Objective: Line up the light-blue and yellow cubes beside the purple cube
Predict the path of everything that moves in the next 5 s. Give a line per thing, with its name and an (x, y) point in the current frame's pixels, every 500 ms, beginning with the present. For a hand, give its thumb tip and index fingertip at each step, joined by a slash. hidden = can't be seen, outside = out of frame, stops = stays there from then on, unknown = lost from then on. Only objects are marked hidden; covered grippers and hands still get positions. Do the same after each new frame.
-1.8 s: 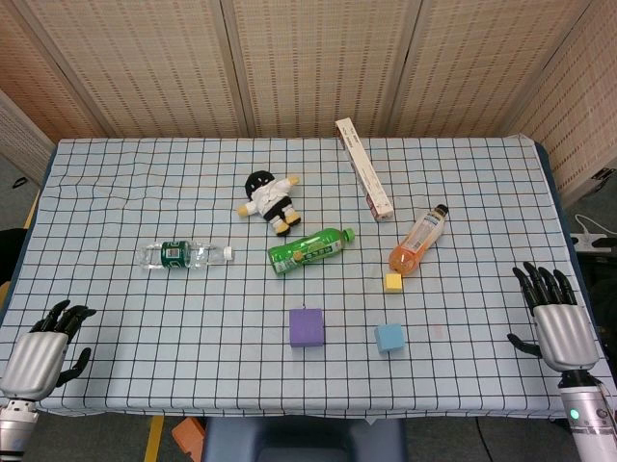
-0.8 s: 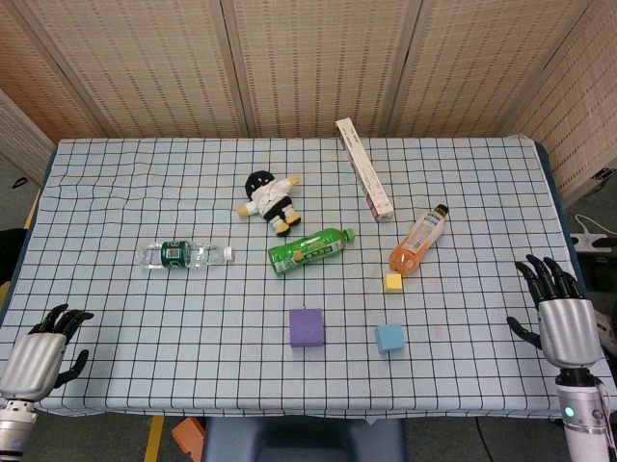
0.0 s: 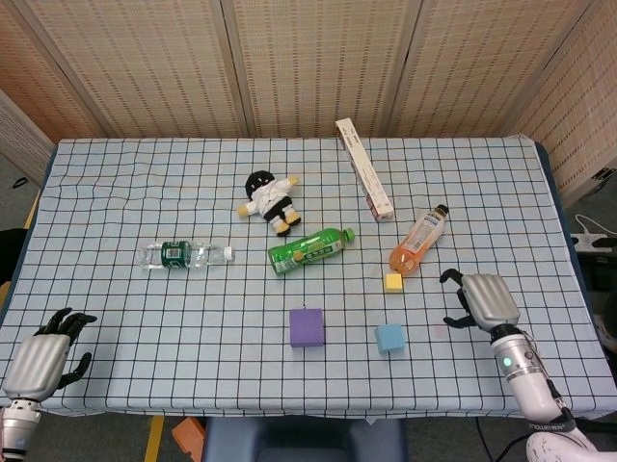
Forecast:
light-blue cube: (389, 338) (389, 338) (389, 338) (389, 338) (389, 338) (391, 338) (388, 334) (373, 328) (359, 326) (346, 327) (341, 329)
left robot hand: (89, 354)/(95, 319) (88, 353)/(95, 317) (84, 353)/(91, 317) (81, 353)/(88, 317) (78, 353)/(84, 315) (77, 352)/(82, 315) (78, 352)/(83, 315) (77, 352)/(81, 315) (74, 350)/(77, 313) (71, 349)/(74, 312) (69, 348)/(72, 312)
right robot hand: (444, 320)/(442, 281) (419, 326)/(415, 287) (406, 345)/(396, 307) (402, 354)/(390, 317) (401, 356)/(390, 320) (401, 354)/(394, 323) (398, 348)/(395, 321) (383, 342)/(381, 315) (369, 339)/(367, 313) (357, 340)/(354, 314) (351, 341)/(348, 315)

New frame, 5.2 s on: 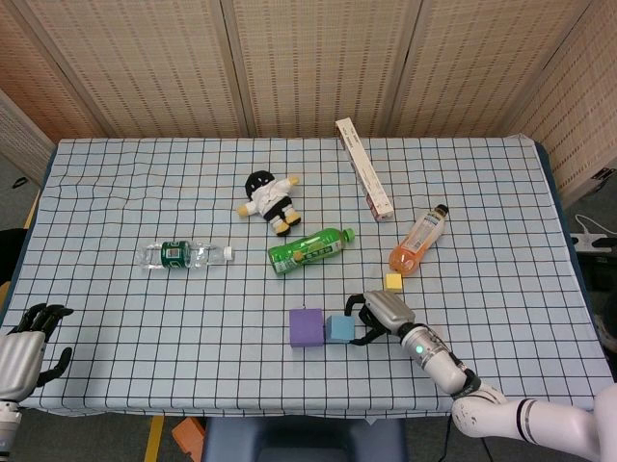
right robot hand: (350, 342)/(347, 316) (349, 339)/(345, 313) (351, 342)/(341, 310) (367, 331)/(356, 310) (377, 323)/(365, 328) (371, 327)/(360, 333) (364, 328)/(352, 334) (362, 328)/(349, 333) (358, 326)/(344, 331) (356, 326)/(342, 331) (376, 318)/(367, 298)

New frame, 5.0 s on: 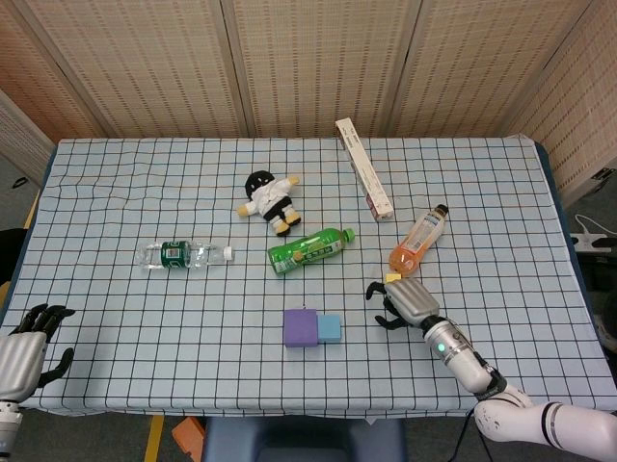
yellow cube: (392, 283) (392, 283) (392, 284) (391, 287) (383, 296) (372, 314) (365, 321) (360, 325) (355, 324) stops
right robot hand: (376, 318)/(367, 298) (395, 299)/(389, 270) (390, 294)/(387, 268) (385, 296)/(385, 278) (377, 304)/(377, 287) (367, 323)/(366, 305) (360, 329)/(359, 311) (354, 333)/(353, 315) (349, 333)/(347, 316) (346, 334)/(345, 316) (351, 334)/(342, 306)

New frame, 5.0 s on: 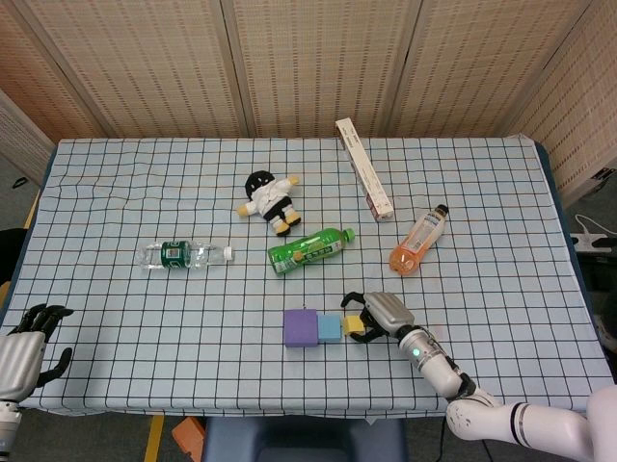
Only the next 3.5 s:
right robot hand: (351, 334)/(342, 306) (362, 333)/(351, 301) (373, 312)/(363, 316) (369, 314)/(360, 320) (366, 315)/(357, 322) (363, 316)/(354, 323) (367, 317)/(358, 318) (434, 310)/(433, 292)

